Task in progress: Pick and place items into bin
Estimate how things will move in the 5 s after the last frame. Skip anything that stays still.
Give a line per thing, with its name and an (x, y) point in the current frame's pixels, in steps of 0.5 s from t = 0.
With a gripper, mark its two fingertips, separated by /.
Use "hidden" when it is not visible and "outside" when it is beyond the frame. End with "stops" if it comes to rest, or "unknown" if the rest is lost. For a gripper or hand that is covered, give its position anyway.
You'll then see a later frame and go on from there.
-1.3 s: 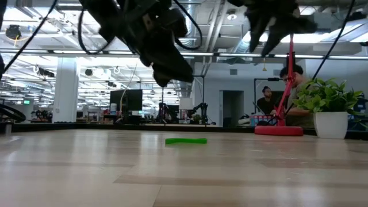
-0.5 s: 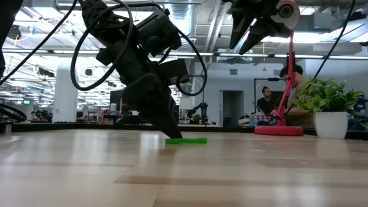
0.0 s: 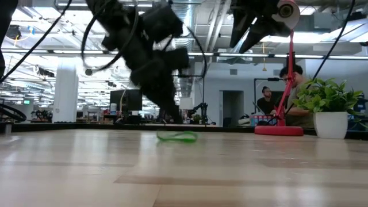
green rubber band: (177, 137) (177, 137) (177, 137) (178, 137) (185, 134) (186, 106) (182, 46) (180, 17) (180, 16) (182, 14) (182, 13)
robot's left gripper: (182, 123)/(182, 123) (190, 83)/(190, 83) (166, 139)/(163, 140) (166, 138)/(164, 140) (168, 138)/(168, 138) (182, 102)/(182, 102) (175, 41)/(175, 41) (183, 6)/(183, 6) stops
robot's right gripper: (232, 49)/(240, 54) (227, 54)/(235, 59) (229, 61)/(237, 66) (228, 60)/(236, 65) (228, 60)/(236, 65) (229, 56)/(237, 62) (221, 33)/(228, 41) (187, 8)/(192, 17) (182, 15)/(187, 24) (181, 14)/(184, 18) (187, 20)/(187, 20)

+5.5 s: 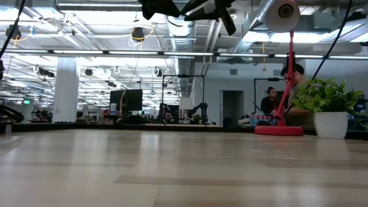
green rubber band: (177, 20) (174, 29) (177, 20) (178, 17) (177, 21) (197, 44) hidden hidden hidden hidden hidden
robot's left gripper: (179, 15)/(179, 15) (172, 25)/(172, 25) (178, 12)/(178, 12) (178, 12)/(178, 12) (176, 16)/(176, 16) (173, 22)/(174, 17) (167, 32)/(167, 29) (167, 32)/(167, 29) (168, 31)/(168, 29) (167, 32)/(167, 30) (157, 24)/(158, 22)
robot's right gripper: (182, 15)/(185, 19) (180, 9)/(185, 19) (178, 13)/(184, 23) (175, 25)/(180, 32) (177, 27)/(178, 28) (184, 39)/(185, 40) (325, 64)/(325, 64) outside outside outside outside

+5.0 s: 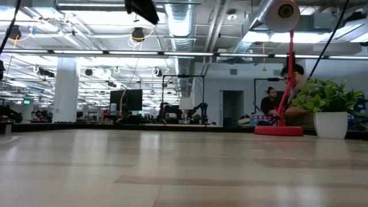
robot's left gripper: (157, 24)/(158, 22) outside outside outside outside outside outside (97, 14)/(95, 7) (102, 35)/(100, 29) (103, 55)/(103, 49) (102, 60)/(103, 55)
robot's right gripper: outside outside/(275, 6) outside outside outside outside outside (299, 8)/(294, 16) (291, 28)/(289, 35) (293, 65)/(292, 70) (293, 75)/(294, 80)

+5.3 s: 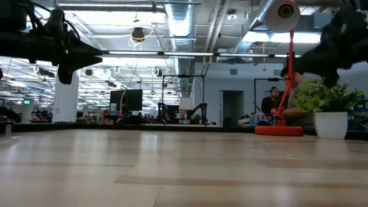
robot's right gripper: (294, 67)/(294, 72) (290, 52)/(287, 58) (287, 72)/(285, 77) stops

